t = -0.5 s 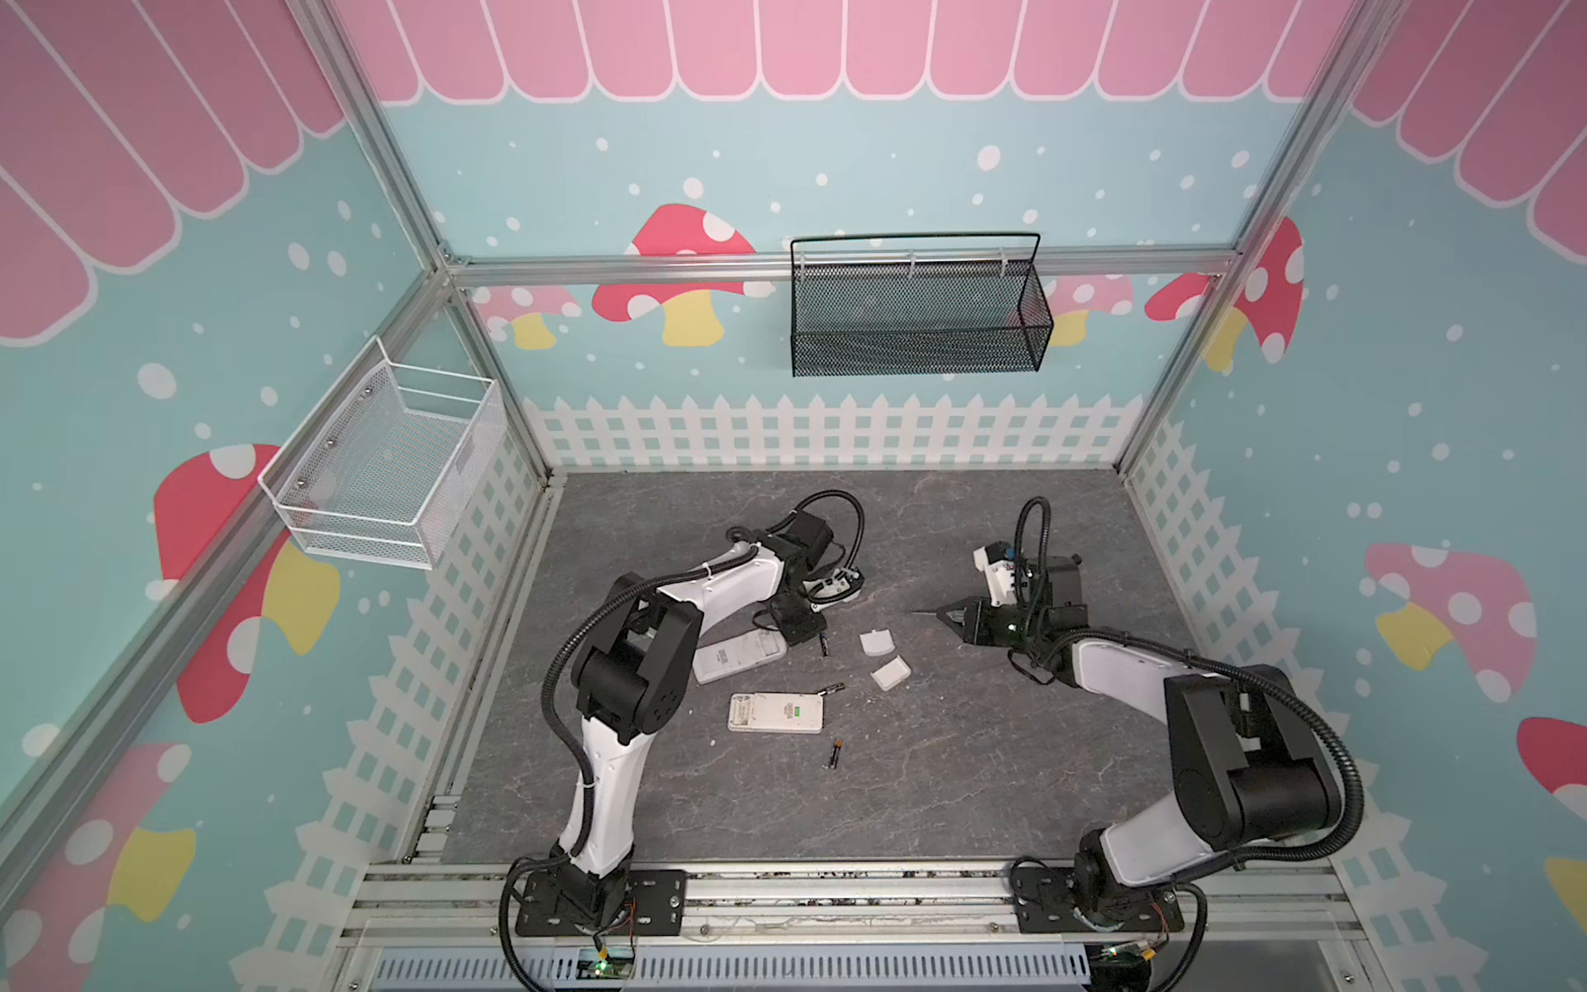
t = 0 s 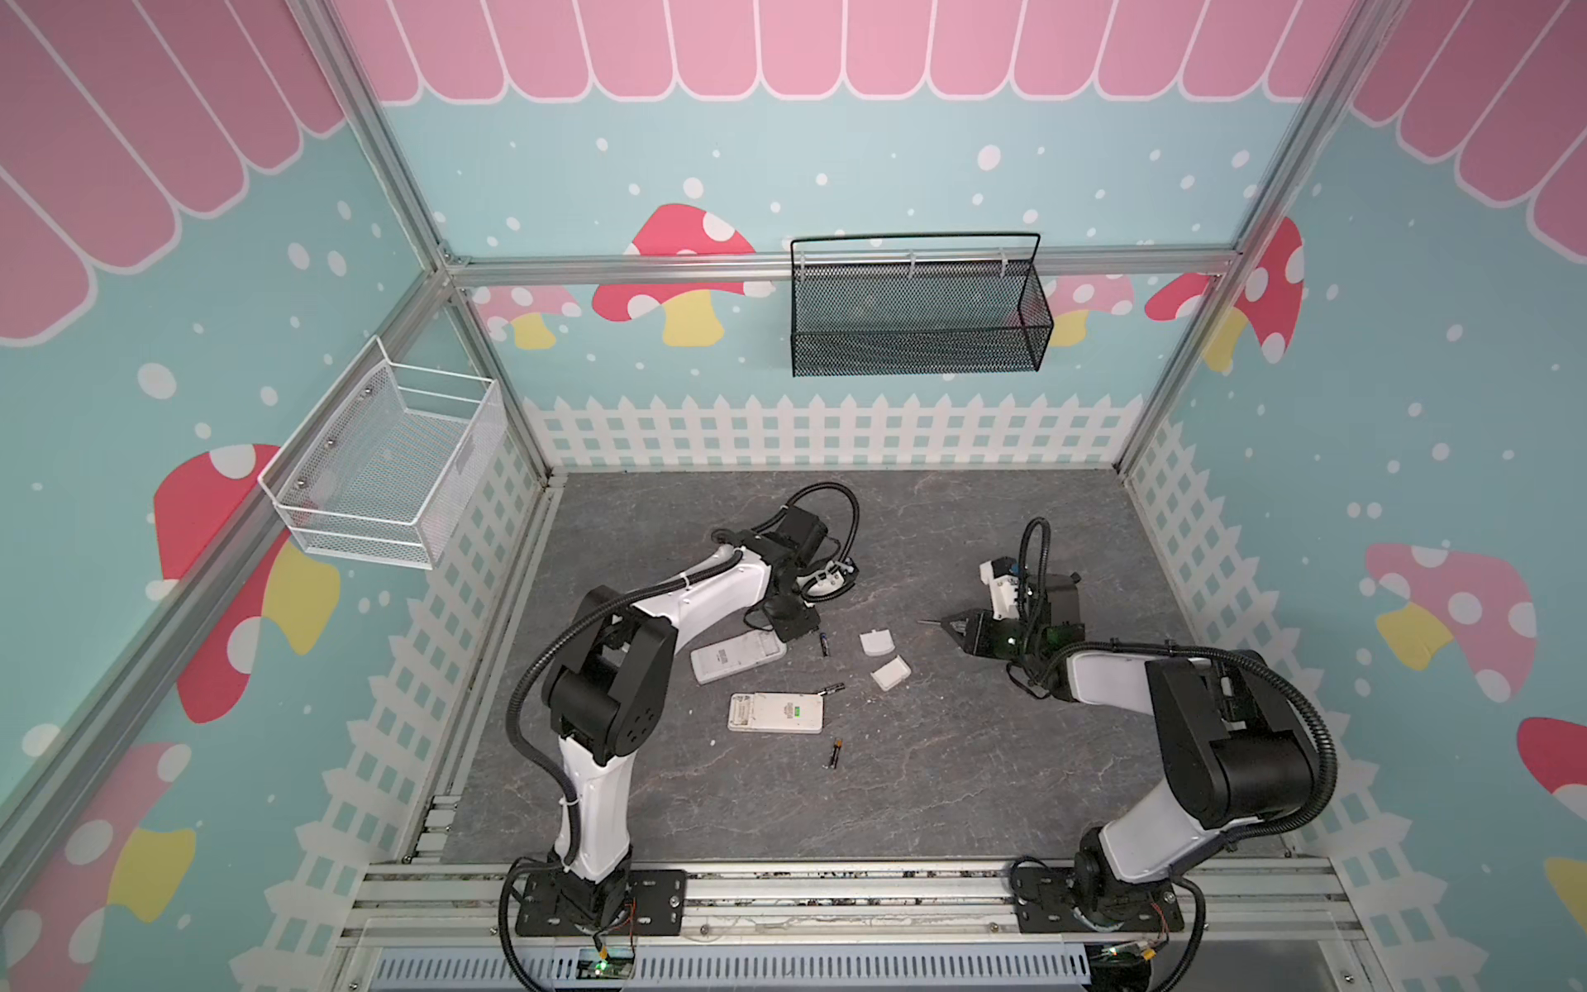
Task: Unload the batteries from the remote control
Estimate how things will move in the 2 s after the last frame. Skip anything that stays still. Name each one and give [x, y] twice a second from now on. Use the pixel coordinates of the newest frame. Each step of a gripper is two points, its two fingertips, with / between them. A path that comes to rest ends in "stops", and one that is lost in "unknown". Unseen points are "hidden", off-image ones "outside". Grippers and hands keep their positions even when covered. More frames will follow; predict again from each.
small thin screwdriver: [957, 622] [922, 653] [907, 670] [907, 656] [908, 652]
robot's left gripper: [792, 610]/[804, 631] [718, 555]/[750, 582] [672, 580]/[724, 598] [627, 589]/[683, 591] [620, 583]/[678, 585]
robot's right gripper: [943, 622]/[951, 623] [953, 621]/[970, 623] [975, 577]/[1024, 576] [1016, 602]/[1074, 595] [1021, 608]/[1079, 603]

